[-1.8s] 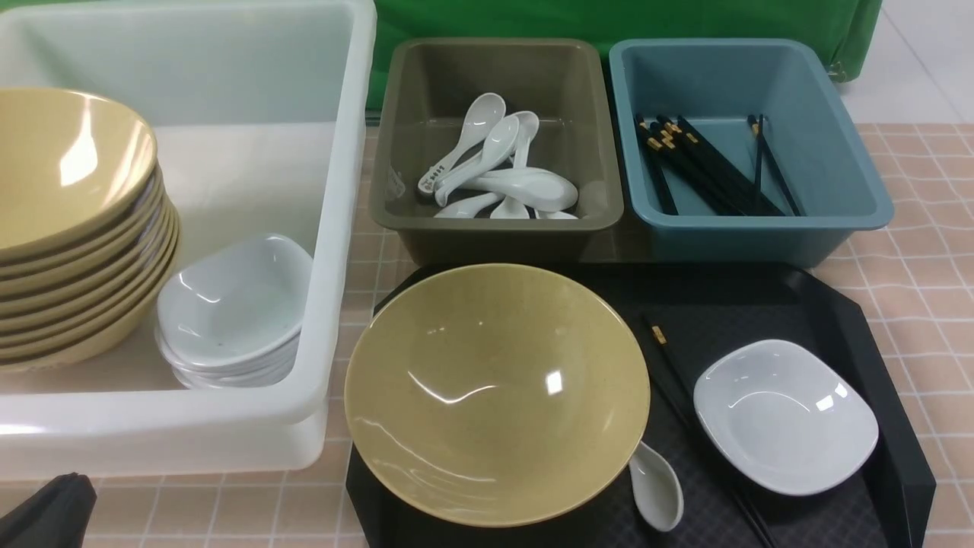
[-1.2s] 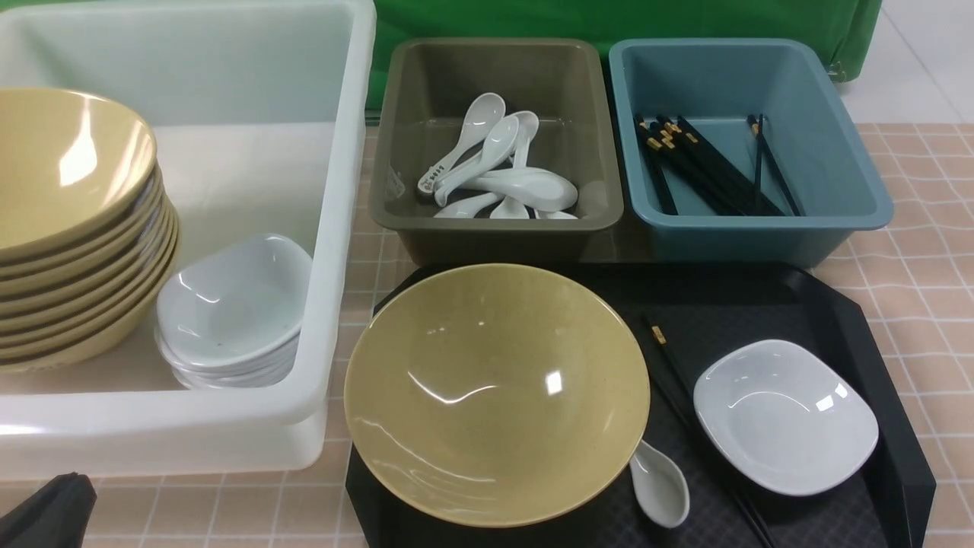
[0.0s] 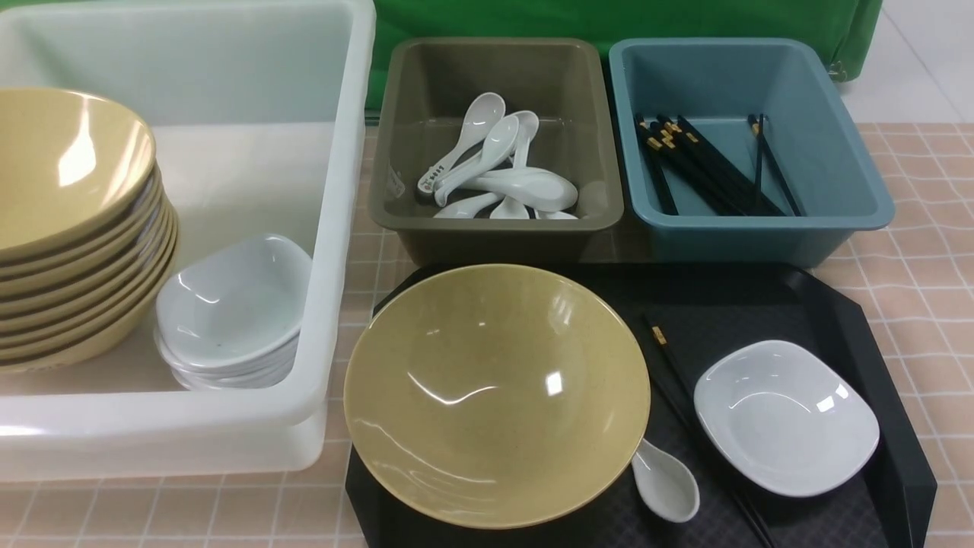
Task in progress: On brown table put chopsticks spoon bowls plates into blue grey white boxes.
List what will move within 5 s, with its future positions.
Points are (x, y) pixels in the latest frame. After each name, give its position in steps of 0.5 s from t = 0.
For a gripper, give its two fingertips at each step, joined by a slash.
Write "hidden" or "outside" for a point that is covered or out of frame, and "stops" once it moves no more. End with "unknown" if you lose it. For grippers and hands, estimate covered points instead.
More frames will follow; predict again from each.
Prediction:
large yellow bowl: (496, 396) (496, 396) (496, 396) (496, 396) (542, 400) (542, 400) (570, 399) (562, 297) (164, 69) (10, 125) (18, 155)
robot's left gripper: outside outside (279, 252)/(279, 252) (507, 389)/(507, 389) (656, 427)/(656, 427) (447, 291)/(499, 323) (445, 344)/(479, 367) (462, 261)/(464, 262) outside outside outside
robot's right gripper: outside outside (948, 370)/(954, 367) (872, 343)/(877, 340) (871, 344)/(876, 340) (871, 347)/(877, 343) (871, 344)/(878, 339) (871, 346)/(877, 342) (870, 356)/(877, 352) (869, 352)/(877, 348) (866, 374)/(875, 370)

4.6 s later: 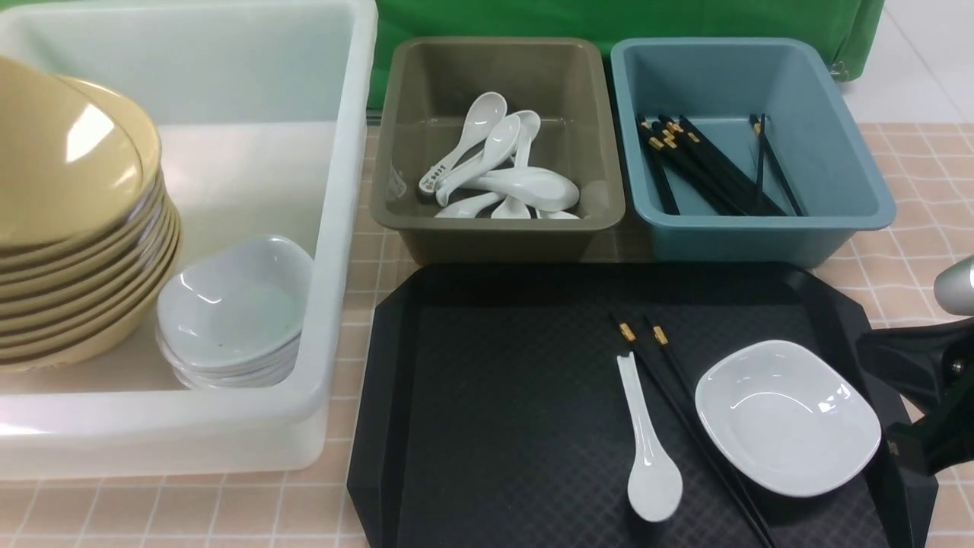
small white dish: (787, 417) (787, 417) (787, 417) (787, 417) (764, 405) (639, 280) (342, 173) (227, 273) (236, 297) stops
white soup spoon: (647, 443) (642, 443) (642, 443) (642, 443) (645, 442) (646, 441) (644, 442) (642, 443) (642, 443) (636, 445) (616, 429)
black chopstick with gold band: (692, 435) (692, 435) (692, 435) (692, 435) (680, 434) (672, 434) stops
black chopstick with gold band: (712, 435) (712, 435) (712, 435) (712, 435) (694, 437) (687, 438) (696, 437) stops
robot's left gripper: outside outside outside (127, 422)/(129, 424) outside/(0, 494) outside outside outside outside outside outside
robot's right gripper: (868, 352)/(877, 347) (866, 367)/(875, 363) (826, 417)/(842, 410) (778, 380)/(811, 358) (770, 410)/(808, 386) (747, 221)/(756, 218) (382, 140)/(390, 139) (278, 250)/(315, 235) (559, 254)/(598, 217) (628, 438)/(672, 415) (601, 450)/(617, 441)

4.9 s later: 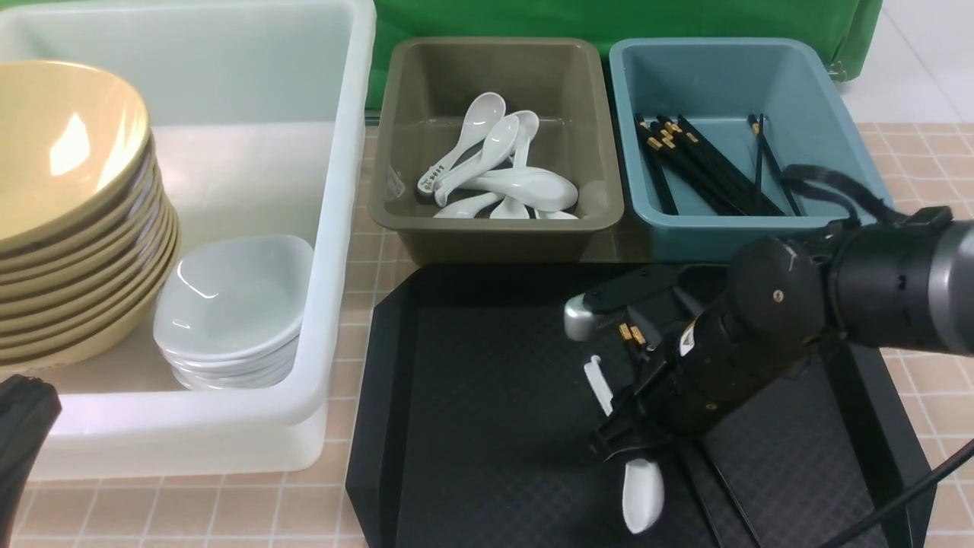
white soup spoon: (627, 448) (574, 353) (499, 148) (504, 180) stops
black chopstick with gold band: (671, 435) (671, 435) (671, 435) (671, 435) (668, 436) (679, 428) (693, 389) (697, 294) (700, 186) (703, 168) (705, 170)
black chopstick with gold band: (696, 437) (696, 437) (696, 437) (696, 437) (678, 437) (689, 429) (700, 390) (706, 295) (711, 189) (714, 169) (715, 170)
robot's right gripper: (608, 452)/(630, 441) (559, 348)/(571, 340) (501, 92)/(532, 78) (628, 317)/(673, 297) (623, 401)/(656, 384) (609, 399)/(619, 387) (613, 348)/(625, 336) outside (702, 83)/(737, 72) outside outside

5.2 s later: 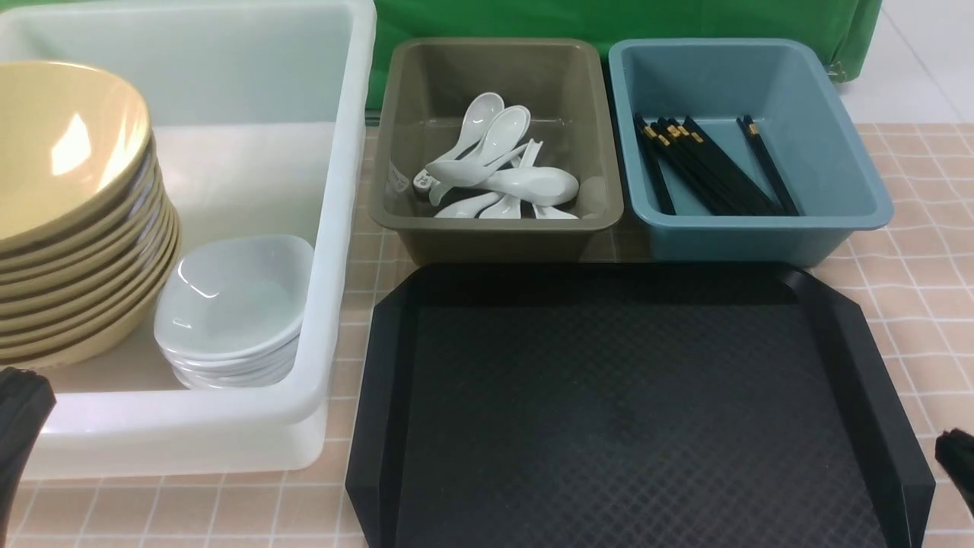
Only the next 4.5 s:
robot's left gripper: outside outside outside outside outside (7, 532)/(10, 532) (6, 544)/(9, 544) stops
robot's right gripper: (953, 463)/(962, 460) outside outside outside outside outside stops

